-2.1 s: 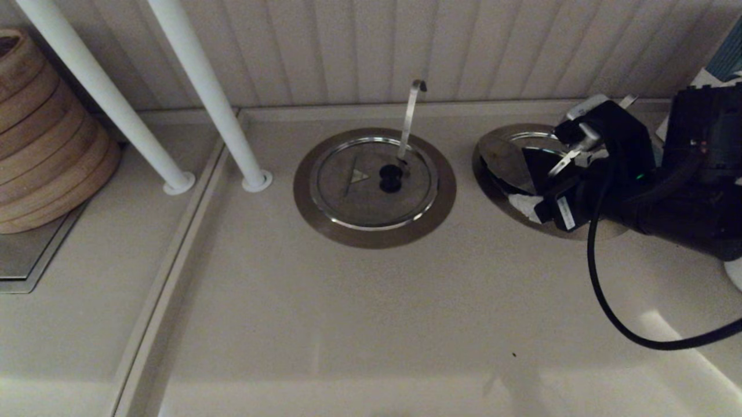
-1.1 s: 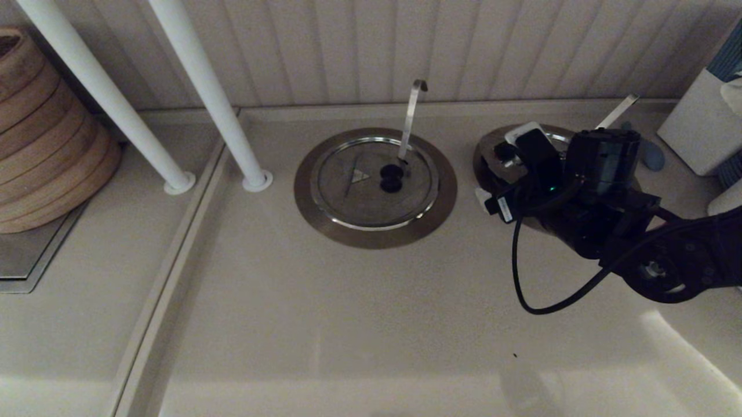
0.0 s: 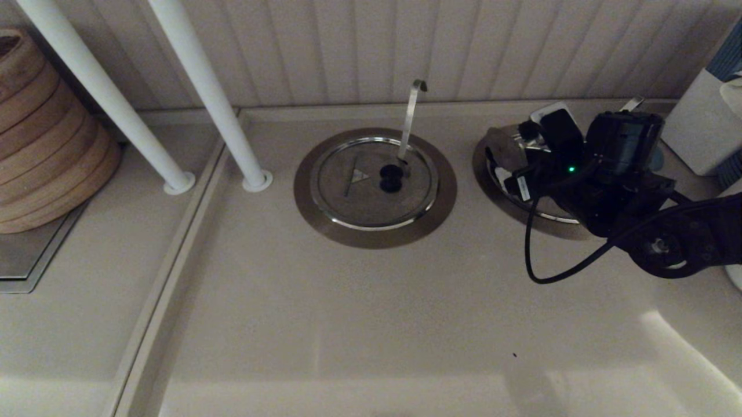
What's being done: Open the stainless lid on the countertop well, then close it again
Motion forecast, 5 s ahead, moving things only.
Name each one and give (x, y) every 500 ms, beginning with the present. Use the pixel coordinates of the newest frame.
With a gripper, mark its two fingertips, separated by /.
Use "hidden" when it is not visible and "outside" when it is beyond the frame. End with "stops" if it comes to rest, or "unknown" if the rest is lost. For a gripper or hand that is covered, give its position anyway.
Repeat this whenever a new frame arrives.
robot's right gripper: (504, 169)/(563, 145) (511, 157)/(574, 133) (518, 149)/(583, 125) (529, 143)/(596, 120) (542, 134)/(612, 111) (547, 133)/(618, 109) (540, 134)/(611, 109) (487, 166)/(549, 139) (477, 182)/(533, 157) (497, 171)/(555, 149) (519, 149)/(582, 128)

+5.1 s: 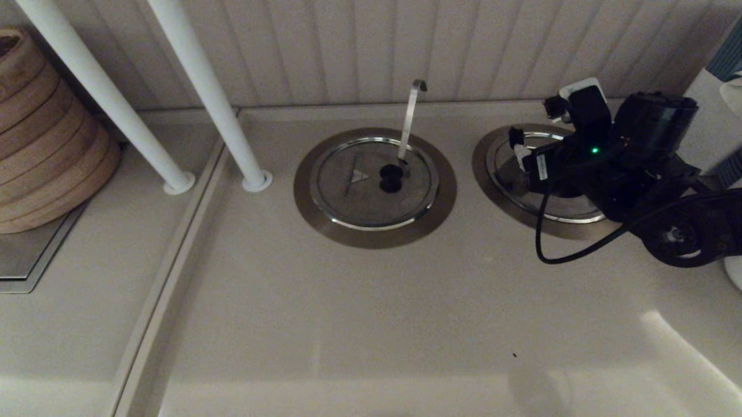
robot's right gripper: (521, 146)/(585, 125) (538, 141)/(605, 119) (550, 140)/(619, 117) (568, 141)/(638, 118) (571, 144)/(642, 121) (584, 137)/(660, 112) (584, 128)/(661, 104) (579, 124)/(652, 111) (662, 114)/(714, 107) outside outside

